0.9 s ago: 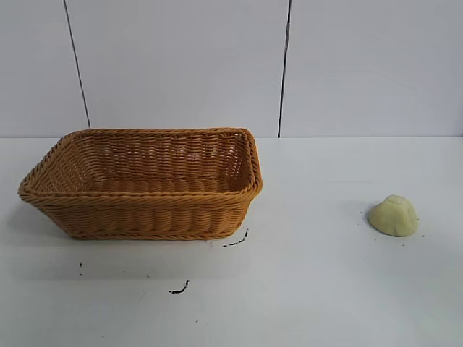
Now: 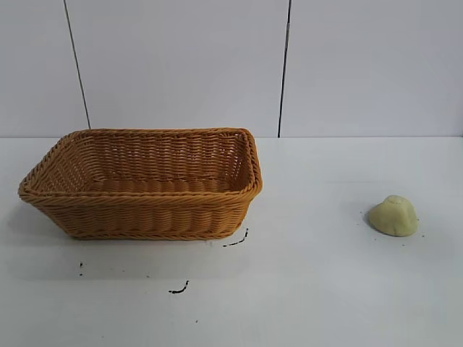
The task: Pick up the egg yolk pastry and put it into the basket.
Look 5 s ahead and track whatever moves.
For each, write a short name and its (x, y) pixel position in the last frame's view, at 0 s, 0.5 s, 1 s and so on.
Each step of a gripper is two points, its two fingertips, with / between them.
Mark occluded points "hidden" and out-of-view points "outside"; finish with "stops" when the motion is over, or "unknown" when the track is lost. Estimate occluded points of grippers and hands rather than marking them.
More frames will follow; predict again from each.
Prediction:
pale yellow egg yolk pastry: (394, 216) (394, 216) (394, 216) (394, 216) (394, 216) (395, 214) (402, 165) (397, 97) (328, 71) (210, 85) (165, 158)
robot's right gripper: outside outside (419, 120)/outside (379, 182)/(418, 185) (370, 217)/(408, 219) (378, 214)/(397, 215) (385, 185)/(395, 185) (390, 85)/(400, 85) (317, 74)/(327, 74) (192, 79)/(202, 79) (150, 160)/(159, 158)

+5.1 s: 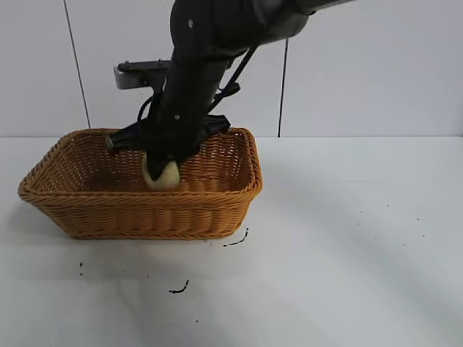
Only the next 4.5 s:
pale yellow egg yolk pastry: (161, 172) (159, 184) stops
robot's right gripper: (150, 171)/(160, 169) (137, 171)/(172, 164) (129, 86)/(169, 83) (261, 84)/(294, 83) (361, 90)/(397, 91) (377, 72)/(415, 73) outside outside stops

